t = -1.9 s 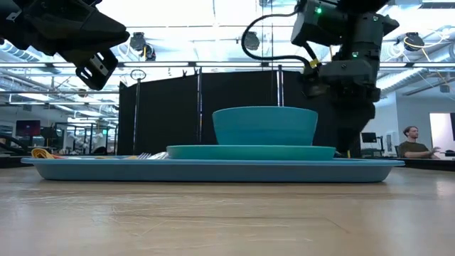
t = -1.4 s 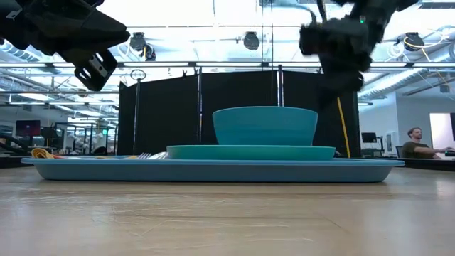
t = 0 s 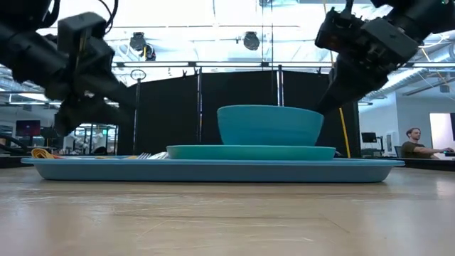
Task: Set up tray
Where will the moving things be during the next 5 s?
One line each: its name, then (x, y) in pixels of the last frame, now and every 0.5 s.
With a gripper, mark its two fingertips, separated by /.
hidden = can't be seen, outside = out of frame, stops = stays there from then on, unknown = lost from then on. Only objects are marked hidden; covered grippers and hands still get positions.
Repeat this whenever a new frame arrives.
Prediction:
teal bowl: (270, 129) (276, 130) (281, 130) (281, 130) (281, 130) (281, 130) (281, 130) (282, 130) (289, 131) stops
blue tray: (213, 169) (213, 169) (213, 169) (213, 169) (213, 169) (213, 169) (213, 169) (214, 169) (223, 169) stops
knife with cream handle: (80, 158) (80, 158) (80, 158) (80, 158) (80, 158) (81, 158) (86, 157) (92, 157) (106, 157) (106, 157) (127, 150)
robot's left gripper: (135, 120)/(140, 103) (114, 131)/(119, 126) (109, 145)/(113, 141) (100, 158)/(105, 154) (101, 169)/(111, 163) (96, 149)/(105, 146) (87, 163)/(97, 159) (96, 161)/(108, 157) (107, 185)/(119, 182) (108, 177)/(116, 175) (119, 166)/(128, 161)
robot's right gripper: (310, 117)/(310, 117) (321, 130)/(321, 130) (306, 87)/(304, 89) (311, 49)/(304, 58) (313, 45)/(305, 55) (313, 46)/(306, 55) (316, 44)/(308, 53) (316, 43)/(308, 53) (322, 30)/(312, 41) (326, 25)/(315, 36) (332, 3)/(318, 18)

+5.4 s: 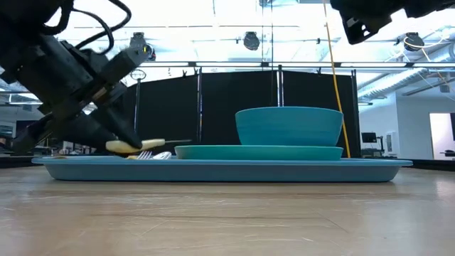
knife with cream handle: (144, 144) (134, 151) (138, 157) (132, 159) stops
robot's left gripper: (129, 154)/(137, 148) (122, 160)/(131, 154) (130, 159)/(157, 139) (126, 113)/(149, 71) outside outside (91, 0)/outside (102, 36)/(63, 7) (133, 66)/(120, 52) (125, 50)/(111, 33) (117, 75)/(102, 59)
robot's right gripper: outside/(324, 8) outside outside outside outside outside (375, 2)/(372, 5) (372, 40)/(372, 41) (345, 52)/(345, 53) (353, 49)/(353, 49) (356, 72)/(356, 72)

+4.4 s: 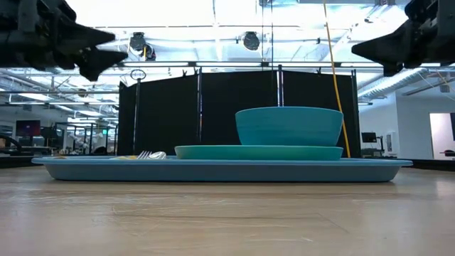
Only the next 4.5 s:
teal bowl: (289, 131) (289, 131) (289, 131) (285, 131) (265, 132) stops
robot's left gripper: (129, 56)/(116, 40) (117, 70)/(101, 56) (117, 78)/(103, 61) stops
robot's right gripper: (350, 50)/(350, 51) (356, 65)/(356, 65) (356, 71)/(355, 72) stops

